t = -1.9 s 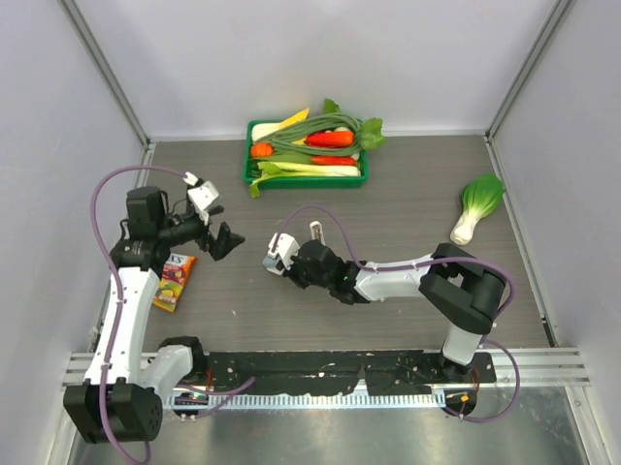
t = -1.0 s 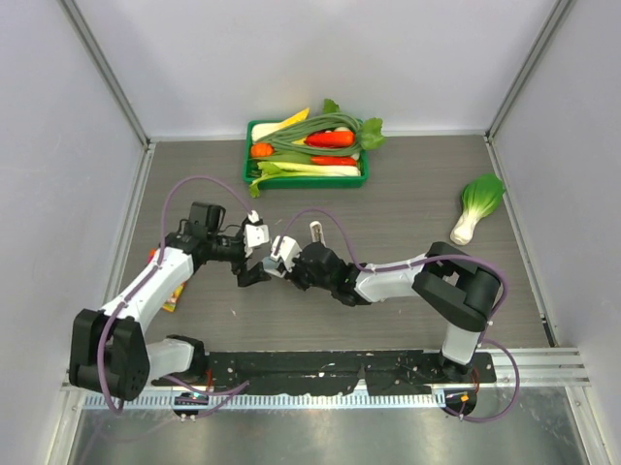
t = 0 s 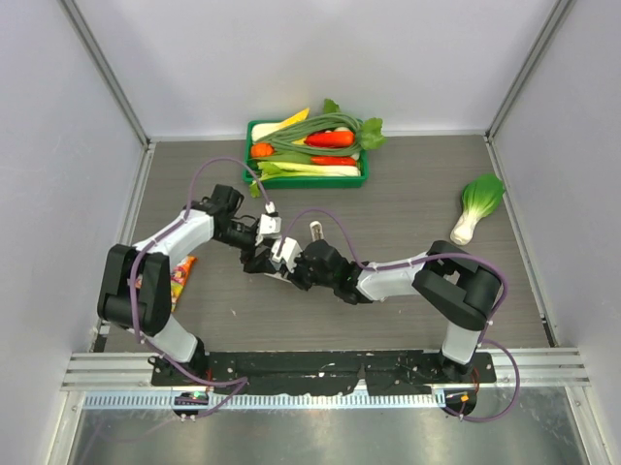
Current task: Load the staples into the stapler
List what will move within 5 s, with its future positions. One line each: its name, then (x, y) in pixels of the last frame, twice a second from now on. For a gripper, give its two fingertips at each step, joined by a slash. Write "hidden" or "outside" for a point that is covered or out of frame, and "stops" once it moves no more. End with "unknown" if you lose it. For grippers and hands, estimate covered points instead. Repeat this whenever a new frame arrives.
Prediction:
light blue and white stapler: (281, 271) (283, 270) (284, 268) (282, 263) (277, 255) (282, 265) (284, 270) stops
robot's left gripper: (278, 250)/(277, 272) (280, 258)/(277, 277) (283, 256)/(280, 277) (286, 257)/(286, 267) (275, 242)/(277, 253) (258, 237)/(259, 238) (257, 232)/(266, 247) (285, 255)/(285, 277) (289, 253)/(290, 275) (293, 254)/(294, 275) (299, 259)/(299, 268)
robot's right gripper: (283, 275)/(286, 270) (287, 271)/(290, 266) (286, 272)/(289, 267) (286, 271)/(288, 266) (283, 261)/(285, 256) (290, 267)/(293, 262) (290, 274)/(292, 269) (291, 276)/(293, 270) stops

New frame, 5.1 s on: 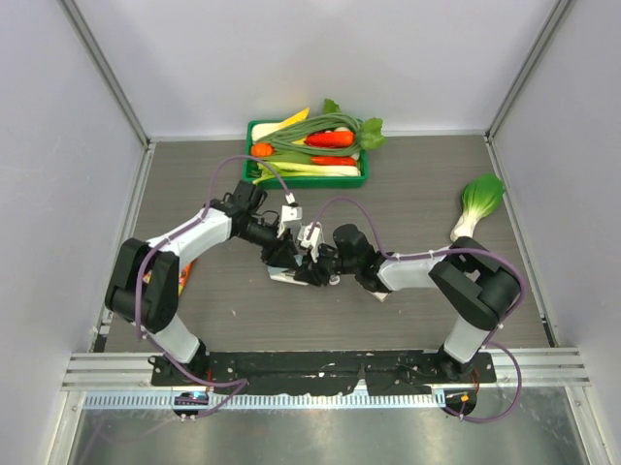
light blue and white stapler: (287, 270) (284, 263) (285, 269) (285, 270) (289, 270) (289, 269) (282, 260) (275, 252) (272, 244) (283, 261) (283, 262)
robot's left gripper: (299, 259)/(299, 268) (287, 245)/(289, 254) (264, 249)/(264, 249) (276, 249)/(281, 268) (292, 251)/(293, 272) (301, 261)/(301, 276) (296, 253)/(297, 260) (284, 236)/(286, 244) (280, 223)/(282, 231) (296, 248)/(295, 257) (296, 249)/(295, 258)
robot's right gripper: (295, 277)/(296, 272) (294, 269)/(296, 263) (294, 274)/(296, 268) (291, 274)/(293, 269) (297, 277)/(299, 272) (295, 277)/(297, 271) (293, 270)/(295, 264) (286, 258)/(287, 252) (282, 253)/(284, 246) (289, 275)/(288, 262) (291, 266)/(290, 252)

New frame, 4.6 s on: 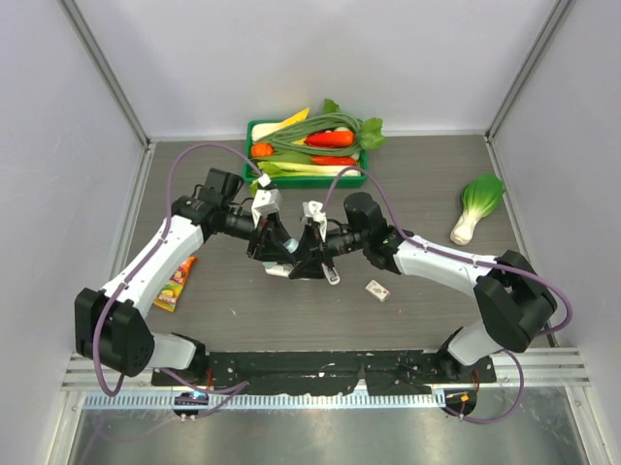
light blue and white stapler: (284, 263) (283, 262) (282, 261) (280, 255) (277, 238) (272, 222) (271, 222) (278, 236) (279, 249) stops
robot's left gripper: (297, 249)/(295, 259) (296, 248)/(295, 258) (295, 249)/(295, 257) (292, 245)/(293, 253) (285, 211)/(288, 219) (277, 197)/(280, 203) (271, 190)/(274, 195) (288, 213)/(289, 222) (292, 223)/(293, 232) stops
robot's right gripper: (290, 275)/(288, 261) (290, 266)/(289, 252) (284, 267)/(285, 252) (280, 265)/(281, 251) (277, 257)/(279, 246) (275, 250)/(278, 241) (273, 246)/(276, 236) (281, 258)/(283, 244) (282, 255)/(284, 240) (278, 260)/(280, 250) (279, 258)/(280, 251)

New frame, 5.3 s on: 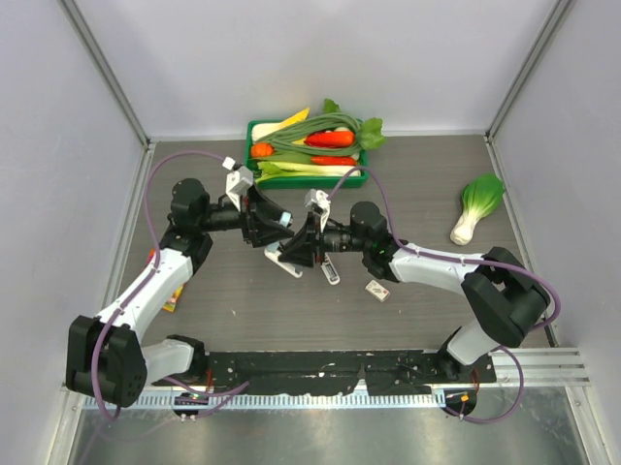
light blue and white stapler: (280, 248) (285, 249) (287, 255) (281, 265) stops
robot's left gripper: (292, 217)/(294, 232) (288, 211)/(295, 233) (270, 198)/(283, 222) (216, 188)/(243, 206) (194, 202)/(227, 216) stops
robot's right gripper: (279, 258)/(280, 251) (283, 260)/(285, 253) (284, 261)/(287, 254) (278, 271)/(282, 264) (278, 275)/(284, 269) (281, 272)/(287, 266) (283, 272)/(289, 267) (282, 272)/(288, 267) (280, 273)/(289, 265) (275, 274)/(290, 259) (287, 281)/(295, 257)

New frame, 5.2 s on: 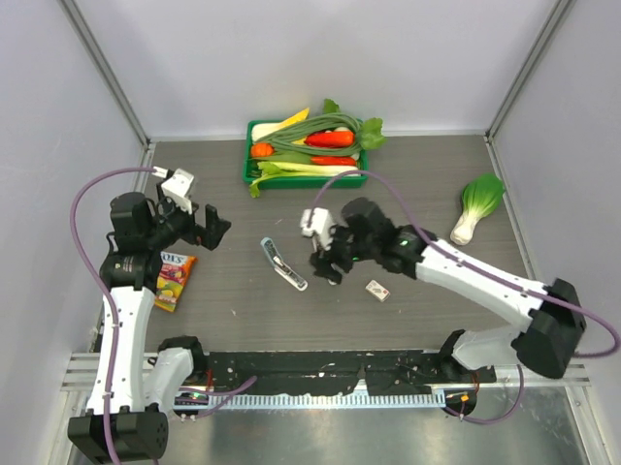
small white staple box: (377, 290) (377, 290) (377, 289) (376, 285) (378, 280) (399, 257) hidden hidden hidden hidden (412, 260)
robot's left gripper: (199, 206)/(230, 222) (233, 202)/(258, 223) (242, 199)/(267, 219) (248, 190)/(273, 210) (267, 187)/(291, 208) (330, 193)/(351, 213) (377, 211)/(396, 221) (392, 231)/(410, 240) (393, 234)/(411, 243) (393, 240)/(410, 248) (394, 246)/(410, 254)
robot's right gripper: (315, 272)/(323, 248) (374, 294)/(385, 274) (374, 295)/(385, 276) (377, 295)/(385, 282) (379, 290)/(384, 282) (403, 264)/(410, 256) (419, 252)/(427, 245) (414, 260)/(422, 252) (412, 261)/(420, 253) (412, 262)/(420, 254) (412, 267)/(419, 259)

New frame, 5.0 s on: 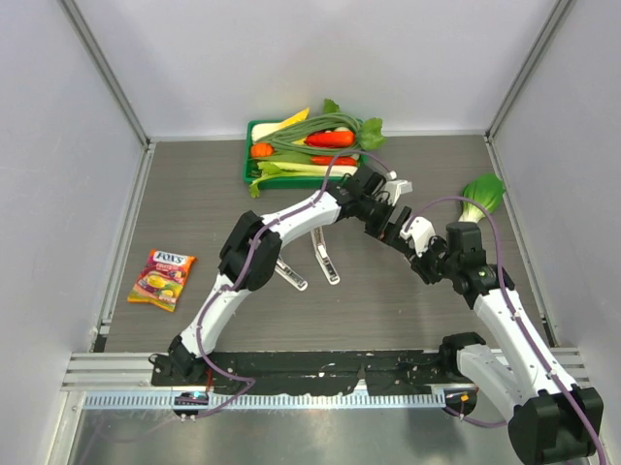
small white staple box: (412, 260) (411, 262) (410, 265) (409, 268) (408, 270) (406, 271) (402, 271) (402, 272) (402, 273) (401, 272) (397, 271)
robot's left gripper: (394, 246)/(410, 254) (396, 252)/(413, 259) (398, 260)/(414, 266) (404, 266)/(414, 270) (406, 270)/(412, 272) (406, 274)/(407, 275) (401, 276)/(402, 276) (400, 275)/(401, 275) (400, 275)/(401, 275) (398, 271)/(399, 272) (391, 265)/(392, 265)
robot's right gripper: (412, 266)/(419, 259) (410, 271)/(418, 263) (411, 274)/(418, 266) (409, 275)/(417, 266) (409, 276)/(417, 266) (409, 279)/(421, 263) (413, 292)/(424, 273) (414, 295)/(422, 281) (413, 289)/(419, 279) (414, 288)/(419, 279) (420, 292)/(424, 284)

